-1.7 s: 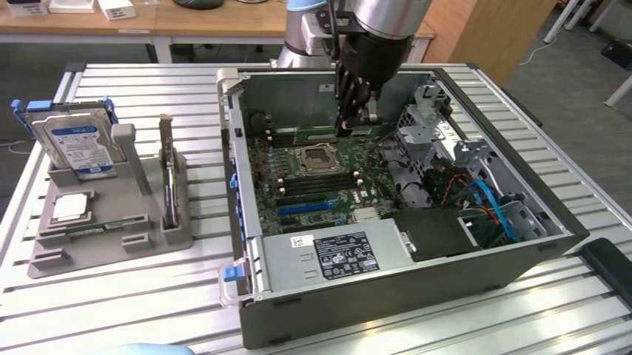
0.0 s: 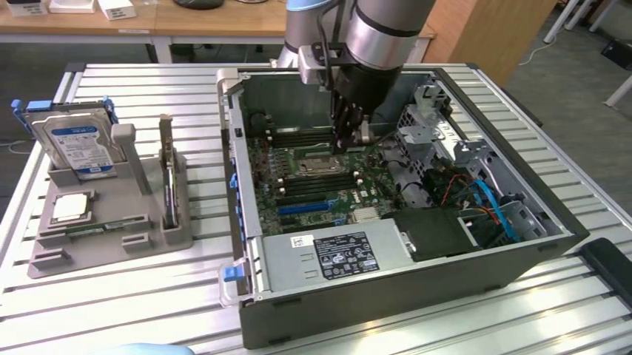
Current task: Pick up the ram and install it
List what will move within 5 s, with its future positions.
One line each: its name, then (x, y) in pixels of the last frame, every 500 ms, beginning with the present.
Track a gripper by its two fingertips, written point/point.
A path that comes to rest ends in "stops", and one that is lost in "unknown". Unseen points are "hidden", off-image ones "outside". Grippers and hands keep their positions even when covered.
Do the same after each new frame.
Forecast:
green RAM stick: (327, 151) (327, 155) (326, 160) (326, 164) (326, 169) (325, 171) (325, 174) stops
gripper: (336, 149)/(336, 150) (335, 153)/(335, 154) (334, 157)/(334, 158) (333, 160)/(334, 162) (332, 164)/(333, 166) (331, 168)/(332, 169) stops

